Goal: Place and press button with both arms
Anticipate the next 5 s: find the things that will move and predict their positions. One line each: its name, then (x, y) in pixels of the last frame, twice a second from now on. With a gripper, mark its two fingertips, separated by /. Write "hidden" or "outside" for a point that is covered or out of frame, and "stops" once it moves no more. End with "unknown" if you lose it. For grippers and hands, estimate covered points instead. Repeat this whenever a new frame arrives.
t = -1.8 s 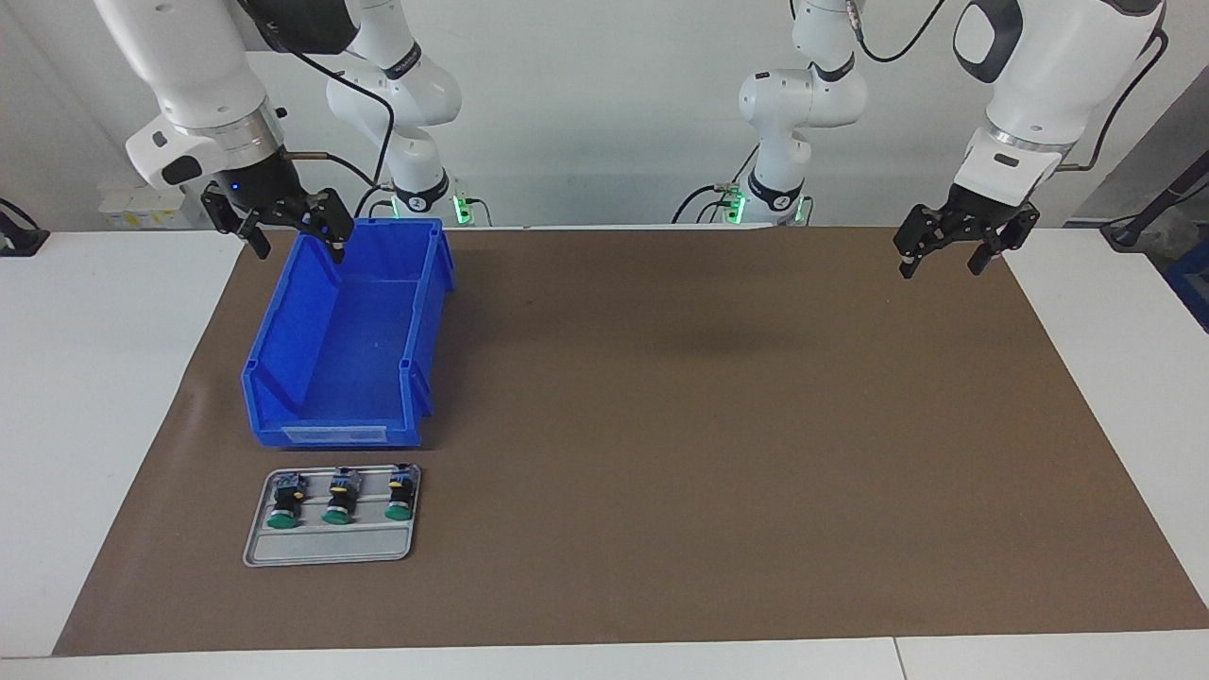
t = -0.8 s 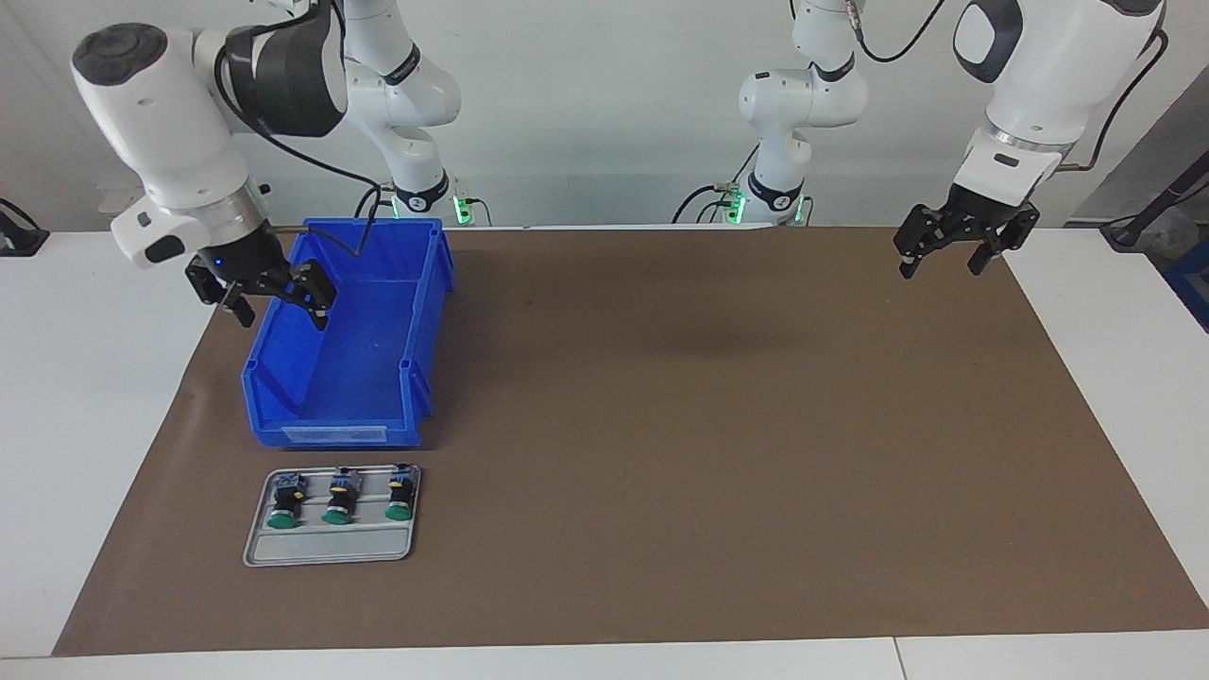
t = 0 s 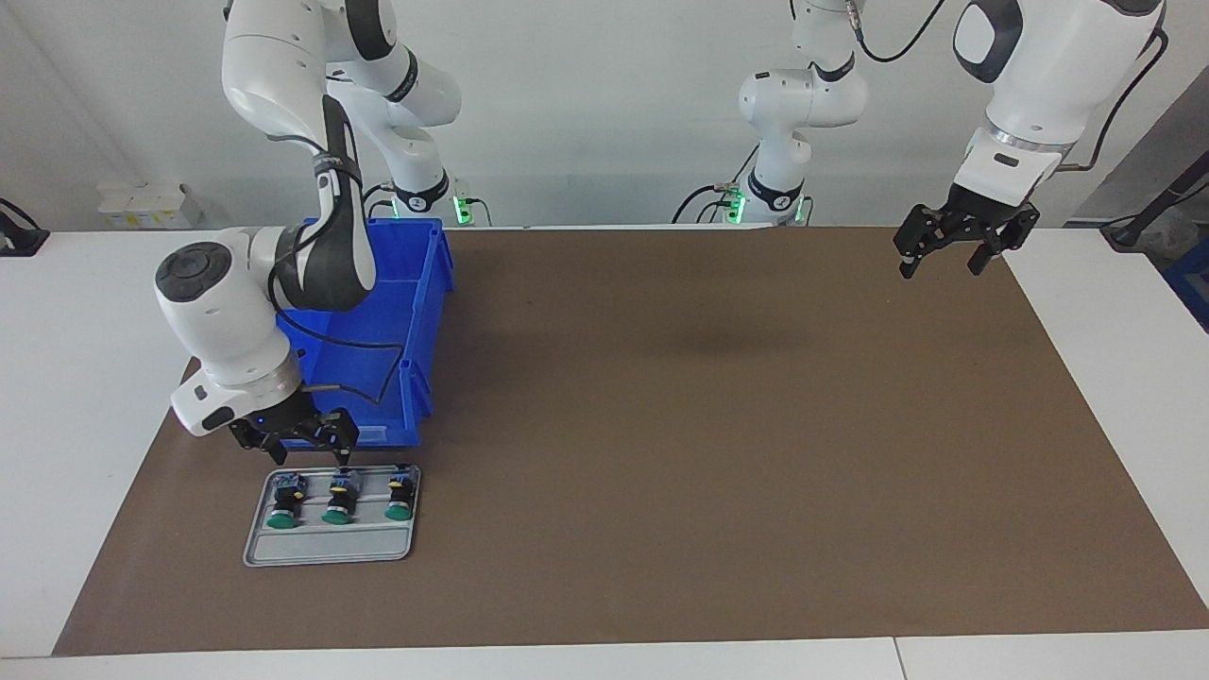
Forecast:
green push button: (340, 499) (340, 499) (338, 498) (341, 475) (432, 427) (559, 392) (632, 379) (669, 378) (686, 382) (679, 389) (676, 391)
robot's right gripper: (283, 457)/(342, 458) (308, 492)/(357, 492) (331, 495)/(355, 495) (323, 474)/(345, 474) (418, 427)/(439, 425) (568, 379)/(588, 380) (632, 375)/(647, 385) (671, 377)/(679, 390) (691, 380)/(696, 394) (681, 387)/(684, 401) (678, 377)/(685, 407)

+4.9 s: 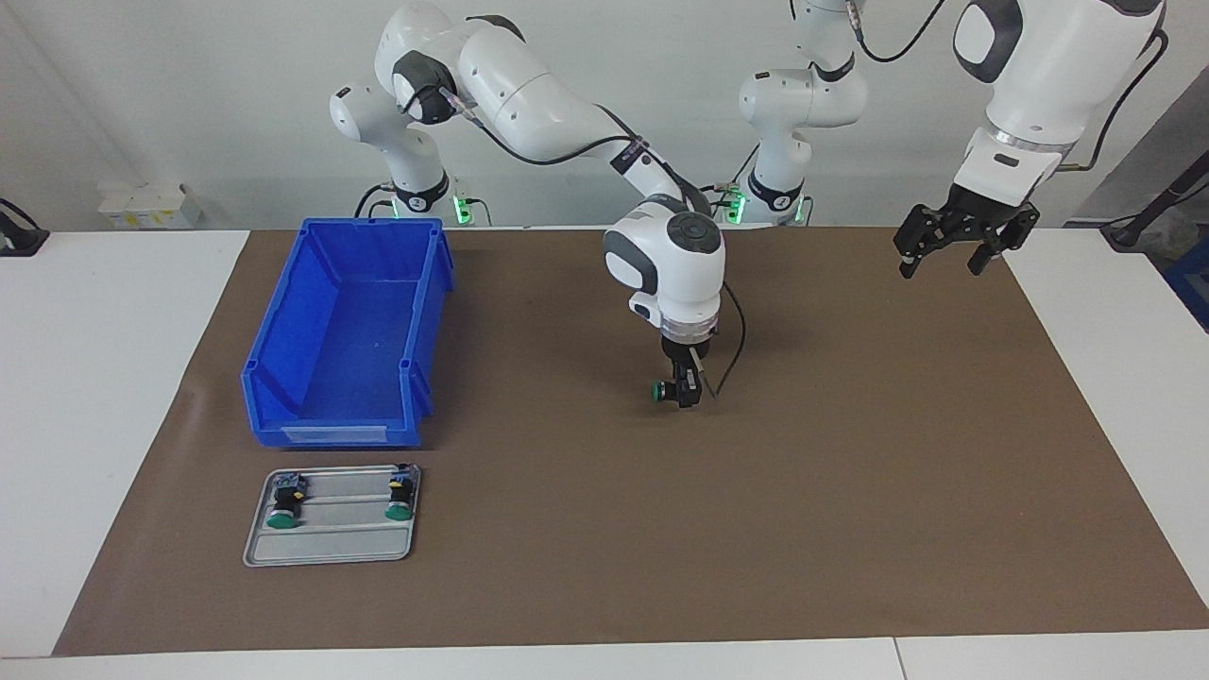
robot's left gripper: (910, 272)/(974, 268) (910, 272)/(974, 268) (910, 272)/(974, 268) (896, 271)/(961, 269) (862, 267)/(931, 277) (815, 277)/(871, 311) (738, 318)/(774, 359) (682, 341)/(706, 383) (656, 359)/(673, 400) (656, 362)/(672, 401) (653, 370)/(665, 402)
robot's right gripper: (678, 380)/(684, 405) (664, 369)/(671, 411) (540, 341)/(561, 380) (418, 318)/(459, 347) (343, 309)/(399, 322) (306, 280)/(371, 284) (283, 267)/(351, 269) stops

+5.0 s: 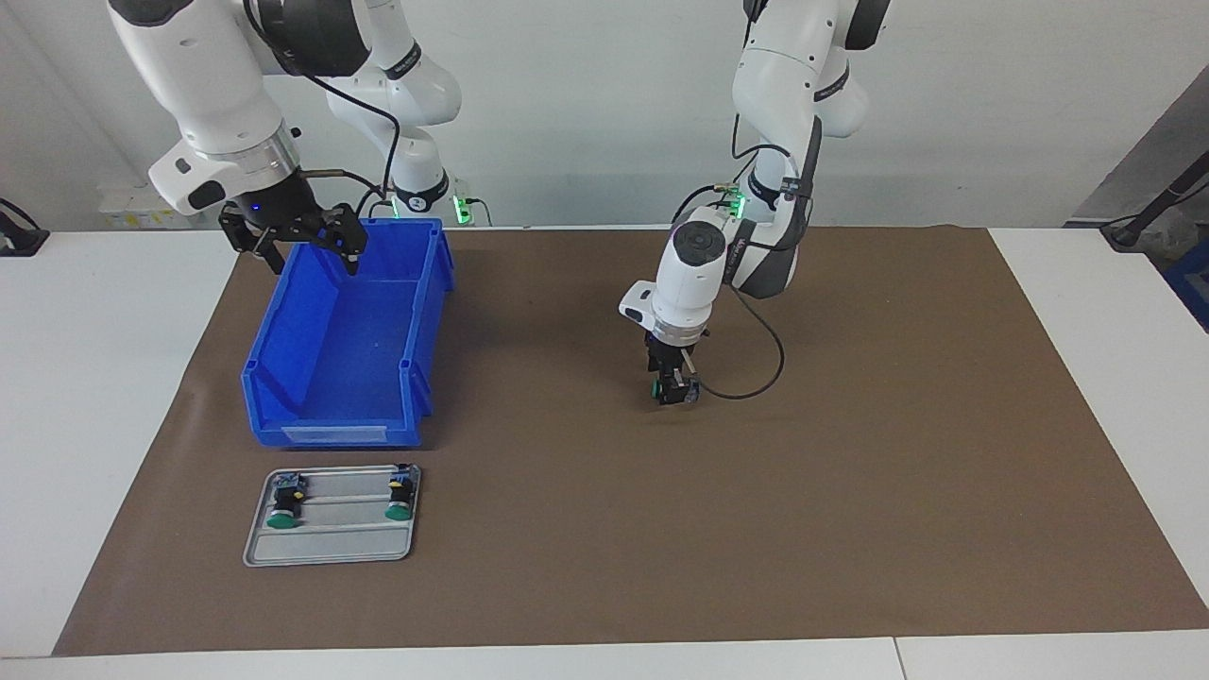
green push button: (674, 389) (676, 389) (678, 389) (684, 397) (686, 407) (689, 400) (692, 391) (700, 380) (709, 373) (715, 370) (722, 369)
robot's left gripper: (653, 370)/(665, 402) (656, 380)/(663, 398) (658, 382)/(665, 399) (664, 395)/(675, 412) (662, 403)/(674, 421) (668, 398)/(680, 418) (673, 386)/(683, 405) (681, 371)/(691, 390) (689, 362)/(698, 381) (702, 361)/(711, 379) (707, 363)/(716, 380)

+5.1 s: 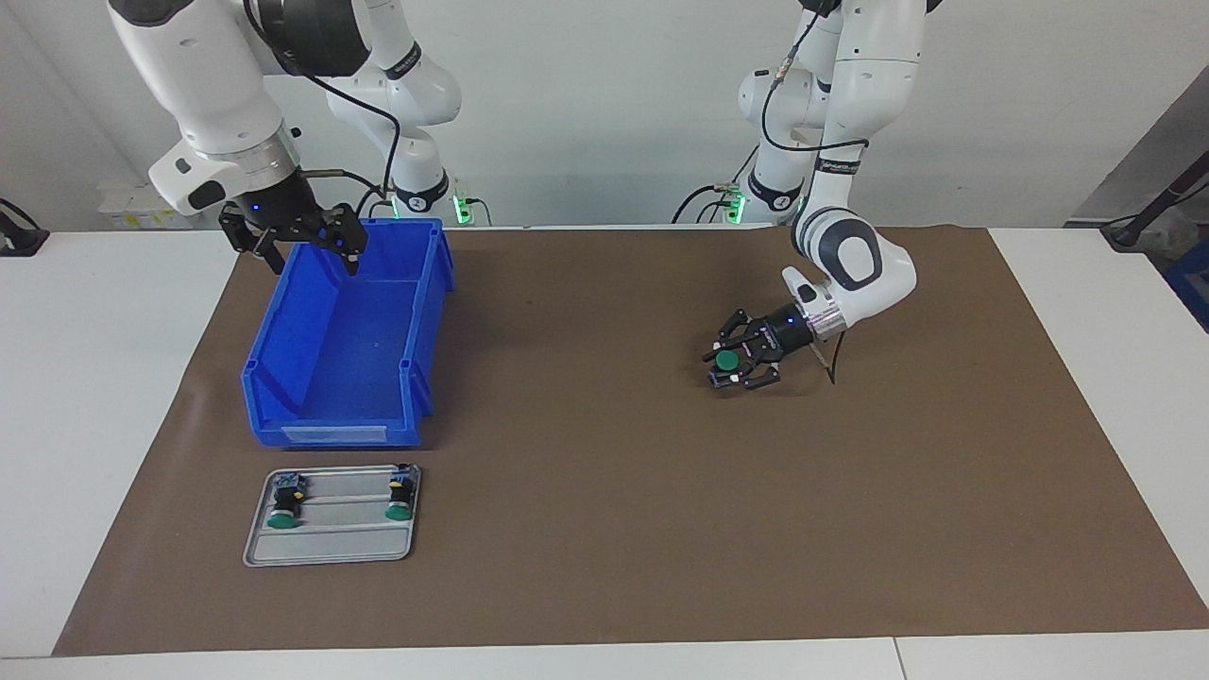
robot's left gripper: (706, 362)/(717, 381) (707, 359)/(720, 384) (708, 358)/(723, 385) (714, 358)/(730, 384) (718, 355)/(734, 382) (717, 354)/(733, 381) (716, 349)/(732, 377) (714, 343)/(732, 372) (717, 337)/(737, 369) (770, 344)/(796, 374) (868, 361)/(915, 390)

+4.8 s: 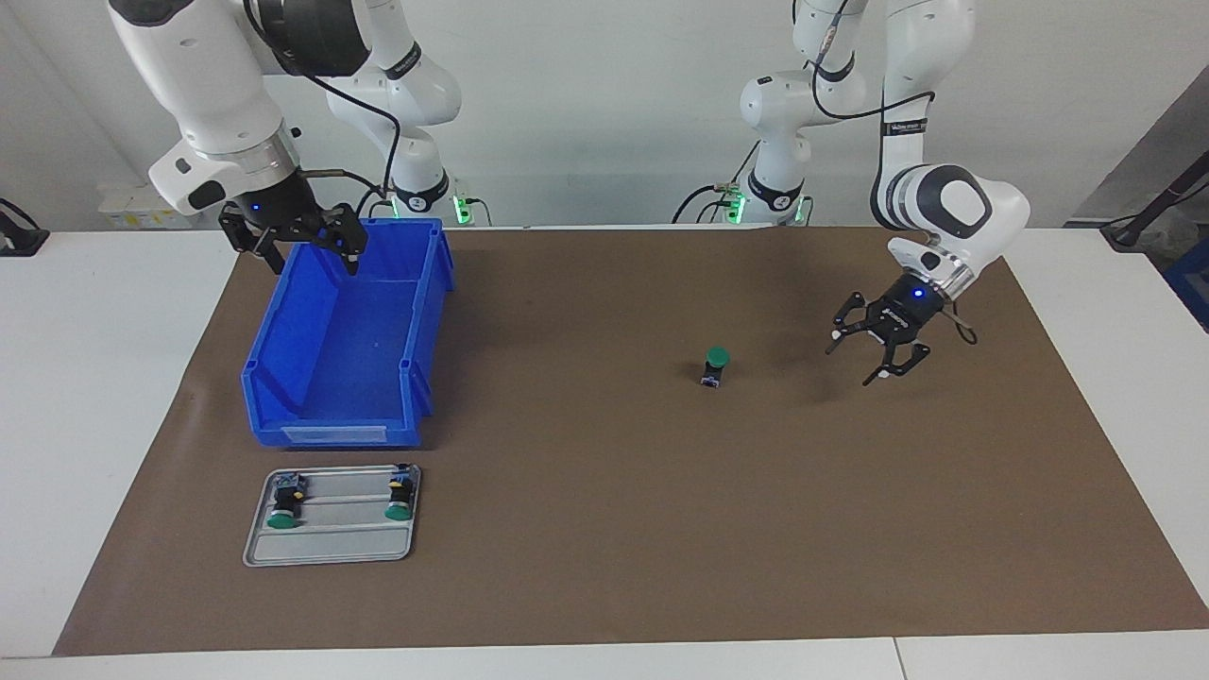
robot's left gripper: (831, 355)/(865, 383) (895, 368)/(953, 393) (907, 381)/(973, 392) (932, 394)/(1006, 407) (954, 411)/(1004, 427) (955, 410)/(980, 430) (962, 385)/(984, 408) (933, 349)/(997, 359) (917, 321)/(988, 329) (905, 290)/(971, 297) (896, 285)/(959, 287)

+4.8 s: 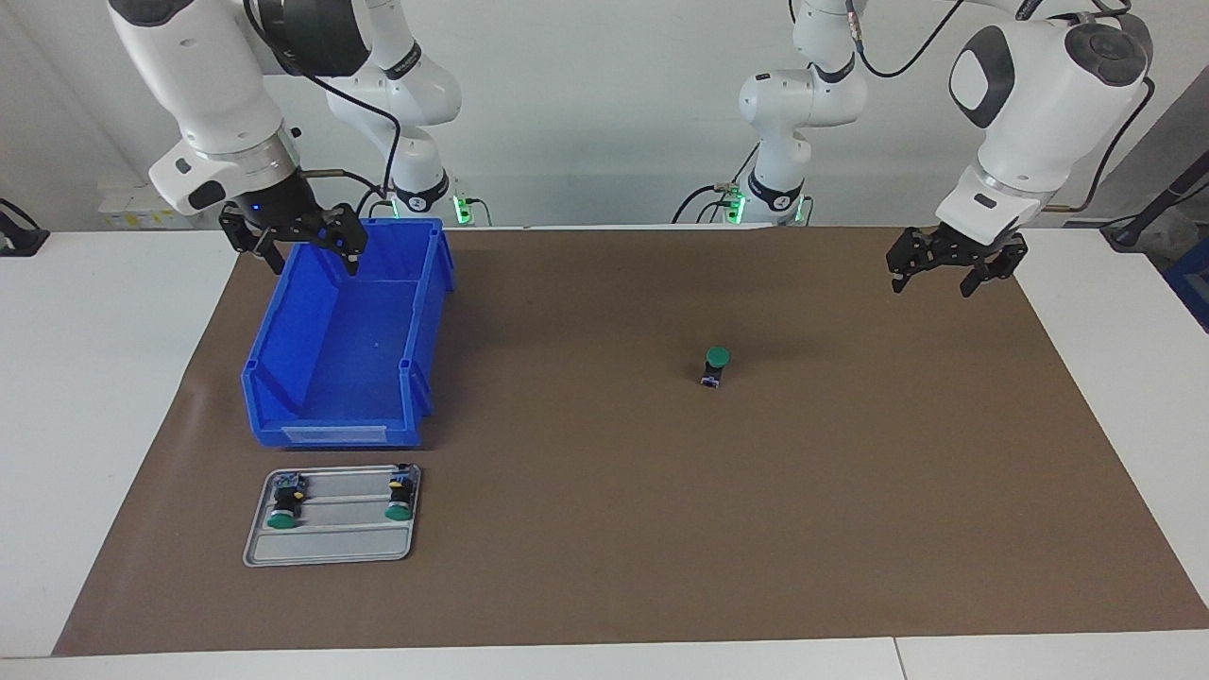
robot's left gripper: (901, 286)/(965, 289) (860, 290)/(894, 291) (769, 303)/(770, 303) (730, 324)/(731, 324) (726, 340)/(727, 340) (722, 355)/(722, 355) (721, 358)/(721, 358) (720, 360)/(720, 360) (726, 357)/(727, 357) (811, 346)/(811, 346) (913, 316)/(913, 316)
robot's right gripper: (283, 268)/(351, 269) (283, 268)/(351, 269) (283, 268)/(351, 269) (283, 268)/(351, 269) (283, 268)/(351, 269) (283, 268)/(351, 269) (283, 268)/(351, 269) (282, 268)/(350, 269) (284, 268)/(352, 269) (321, 272)/(388, 271) (432, 283)/(496, 283)

